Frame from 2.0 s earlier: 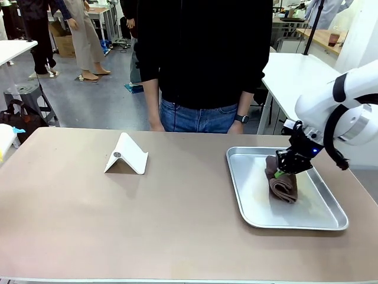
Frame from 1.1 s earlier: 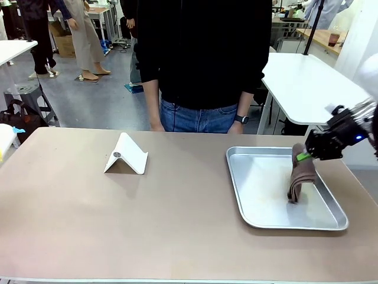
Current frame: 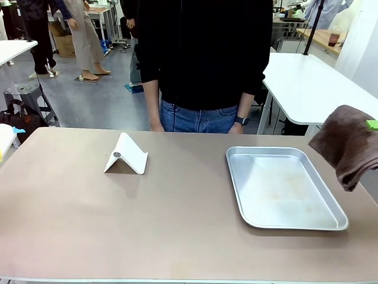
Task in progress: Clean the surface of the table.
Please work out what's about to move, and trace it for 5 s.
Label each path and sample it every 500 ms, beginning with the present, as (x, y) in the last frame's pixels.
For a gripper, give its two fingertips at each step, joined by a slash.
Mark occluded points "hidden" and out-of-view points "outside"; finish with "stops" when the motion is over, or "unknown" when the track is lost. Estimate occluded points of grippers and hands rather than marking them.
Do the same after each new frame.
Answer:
brown towel: (348, 146) (340, 151) (341, 151) (343, 150) (344, 150) (340, 149) (310, 142) (251, 136) (216, 150) (214, 153) (209, 155)
pink lint roller with black handle: (2, 140) (2, 140) (2, 140) (2, 140) (2, 140) (2, 139) (13, 137) (58, 130) (105, 134) (114, 135) (120, 138)
robot's left gripper: outside outside outside outside outside outside outside (43, 125)/(43, 132) (97, 128)/(95, 134) (100, 129)/(98, 134) (112, 131)/(108, 136)
robot's right gripper: (364, 129)/(367, 127) (351, 137)/(352, 135) (354, 136)/(356, 134) (355, 136)/(356, 134) (355, 136)/(356, 134) (354, 136)/(356, 134) (315, 126)/(315, 124) (247, 123)/(247, 122) (213, 141)/(212, 139) (213, 141)/(212, 140) (207, 142)/(206, 140)

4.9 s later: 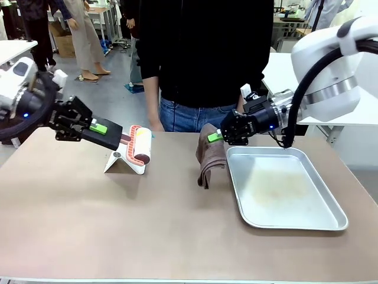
brown towel: (211, 154) (201, 159) (195, 164) (198, 169) (204, 173) (205, 176) stops
pink lint roller with black handle: (118, 138) (126, 137) (131, 139) (131, 146) (130, 149) stops
robot's left gripper: (106, 132)/(103, 137) (125, 123)/(120, 128) (126, 129)/(121, 132) (126, 136)/(121, 139) (124, 138)/(119, 141) (123, 139)/(117, 142) (122, 138)/(116, 140) (125, 139)/(119, 142) stops
robot's right gripper: (210, 142)/(209, 141) (198, 143)/(197, 142) (189, 149)/(188, 148) (193, 155)/(192, 154) (212, 162)/(211, 161) (212, 165)/(210, 164) (213, 167)/(211, 167) stops

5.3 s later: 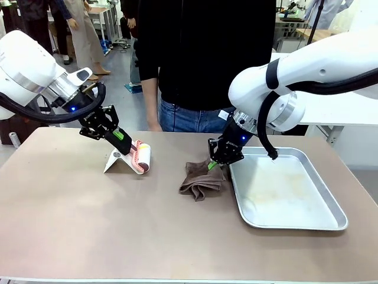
brown towel: (203, 178) (203, 178) (205, 178) (210, 177) stops
robot's left gripper: (123, 140)/(118, 143) (124, 137)/(113, 145) (124, 135)/(109, 145) (121, 123)/(102, 137) (107, 113)/(88, 129) (75, 113)/(66, 135) (14, 113)/(24, 144) outside outside stops
robot's right gripper: (211, 170)/(210, 169) (213, 170)/(208, 168) (216, 171)/(205, 167) (225, 167)/(204, 160) (236, 150)/(211, 147) (235, 146)/(212, 132) (265, 147)/(260, 119) (319, 150)/(336, 116) (324, 152)/(340, 120) stops

